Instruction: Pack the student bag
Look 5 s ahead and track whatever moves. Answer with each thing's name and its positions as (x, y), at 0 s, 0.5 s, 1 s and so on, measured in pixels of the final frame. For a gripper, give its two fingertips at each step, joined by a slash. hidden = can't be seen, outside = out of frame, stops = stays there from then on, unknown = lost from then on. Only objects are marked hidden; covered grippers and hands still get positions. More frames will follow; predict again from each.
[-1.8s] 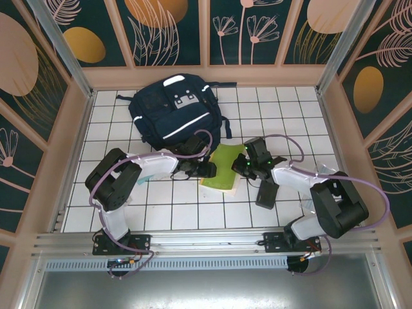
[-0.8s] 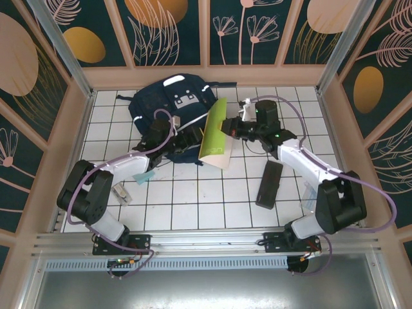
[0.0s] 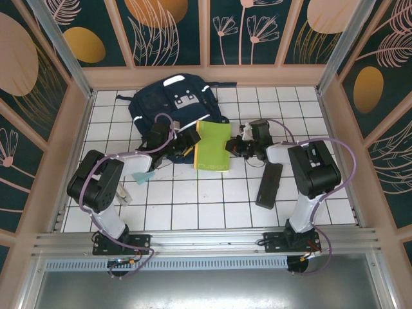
navy blue backpack: (175, 118) (175, 118) (175, 118) (175, 118) (175, 118) (175, 118) (175, 118) (177, 119) (184, 120) (190, 122) (191, 122)
green notebook with yellow spine: (212, 146) (209, 143) (205, 120) (204, 118) (209, 115) (236, 113) (245, 117) (249, 121) (245, 122) (225, 126) hidden
left gripper: (197, 134)/(199, 139) (196, 140)/(198, 145) (194, 121)/(196, 126) (194, 121)/(197, 125) (196, 119)/(200, 123) (209, 117)/(209, 127) (207, 125)/(204, 134) (202, 127)/(199, 134) (204, 108)/(204, 113) (207, 101)/(208, 105) (208, 100)/(209, 105)
right gripper: (227, 143)/(226, 148) (222, 140)/(221, 145) (222, 123)/(219, 131) (211, 125)/(208, 131) (217, 124)/(213, 129) (241, 124)/(237, 129) (249, 127)/(245, 132) (251, 131)/(248, 136) (247, 131)/(244, 137) (224, 131)/(221, 136) (211, 127)/(209, 133)

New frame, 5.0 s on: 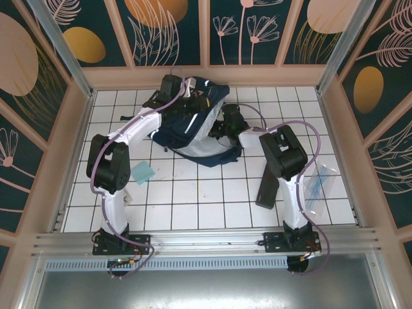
navy blue backpack: (191, 122) (194, 121) (195, 121) (196, 120) (196, 120) (198, 118) (202, 115) stops
left gripper: (208, 100)/(209, 105) (209, 96)/(210, 100) (193, 105)/(197, 112) (175, 122)/(180, 129) (167, 135)/(171, 140) (169, 135)/(173, 138) (172, 130)/(176, 133) (174, 130)/(178, 132) (175, 130)/(179, 133) (176, 130)/(180, 133) (172, 127)/(176, 130)
right gripper: (211, 127)/(209, 133) (225, 107)/(218, 121) (226, 117)/(220, 129) (221, 124)/(216, 136) (218, 126)/(212, 139) (206, 134)/(203, 146) (187, 147)/(186, 158) (184, 148)/(184, 160) (185, 146)/(185, 159) (194, 149)/(194, 159) (209, 153)/(209, 159)

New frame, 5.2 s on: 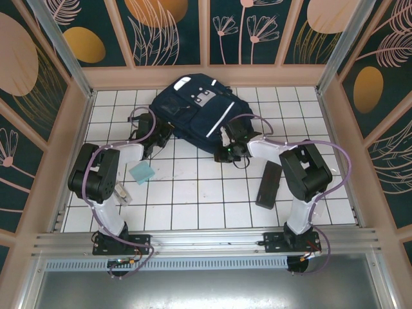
navy blue backpack: (202, 114) (200, 114) (196, 115) (193, 116) (190, 116) (187, 116) (202, 115) (210, 118) stops
left gripper: (170, 125)/(173, 128) (169, 109)/(173, 113) (171, 122)/(175, 125) (173, 134)/(176, 137) (172, 137)/(175, 141) (169, 135)/(172, 139) (169, 121)/(171, 125) (168, 121)/(170, 125) (168, 132)/(171, 136) (169, 129)/(172, 134) (166, 127)/(169, 131)
right gripper: (216, 154)/(216, 160) (194, 153)/(194, 158) (195, 153)/(195, 159) (195, 154)/(197, 160) (202, 151)/(203, 157) (212, 145)/(214, 151) (189, 156)/(192, 162) (173, 154)/(175, 161) (175, 155)/(177, 162) (199, 160)/(200, 165) (225, 152)/(227, 158)

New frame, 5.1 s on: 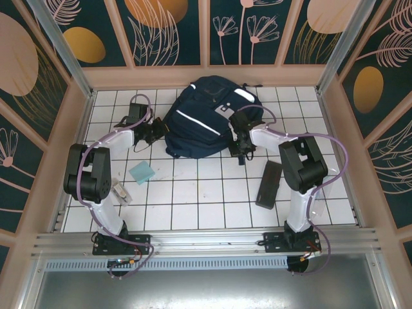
left gripper: (165, 126)/(168, 131) (163, 126)/(165, 130) (160, 126)/(162, 130) (164, 124)/(167, 130) (173, 120)/(178, 129) (178, 119)/(184, 129) (178, 121)/(183, 130) (178, 123)/(183, 131) (176, 122)/(181, 129) stops
right gripper: (230, 151)/(232, 156) (231, 145)/(233, 152) (232, 139)/(233, 147) (232, 132)/(232, 141) (231, 123)/(229, 133) (229, 120)/(226, 130) (223, 126)/(222, 136) (218, 132)/(218, 142) (202, 137)/(203, 147) (189, 135)/(189, 145) (203, 116)/(202, 127)

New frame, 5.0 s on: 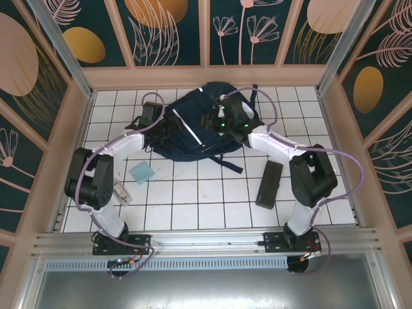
left gripper: (176, 120)/(180, 129) (185, 132)/(189, 142) (187, 134)/(191, 145) (189, 134)/(191, 145) (191, 134)/(192, 144) (198, 140)/(198, 151) (198, 140)/(197, 151) (198, 138)/(198, 149) (195, 136)/(192, 146) (192, 136)/(189, 144) (189, 137)/(187, 144)

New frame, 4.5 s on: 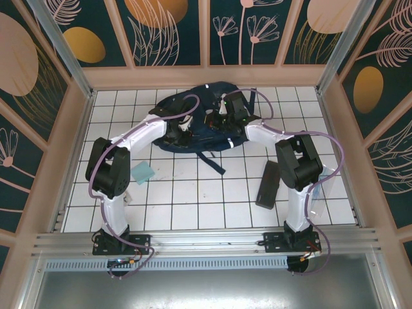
navy blue backpack: (202, 118) (203, 117) (205, 117) (207, 117) (210, 117) (213, 117) (214, 117) (213, 116) (210, 115) stops
left gripper: (192, 136)/(189, 144) (189, 137)/(187, 144) (187, 137)/(184, 144) (187, 136)/(185, 144) (199, 139)/(197, 148) (205, 141)/(203, 151) (204, 141)/(202, 151) (197, 141)/(195, 150) (180, 135)/(179, 142) (189, 135)/(187, 143) (194, 135)/(192, 144)
right gripper: (207, 117)/(205, 122) (208, 117)/(207, 123) (209, 118)/(208, 124) (212, 115)/(211, 121) (218, 111)/(216, 117) (227, 119)/(223, 127) (211, 134)/(218, 147) (216, 136)/(223, 147) (226, 135)/(231, 145) (221, 135)/(227, 145) (219, 135)/(225, 145)

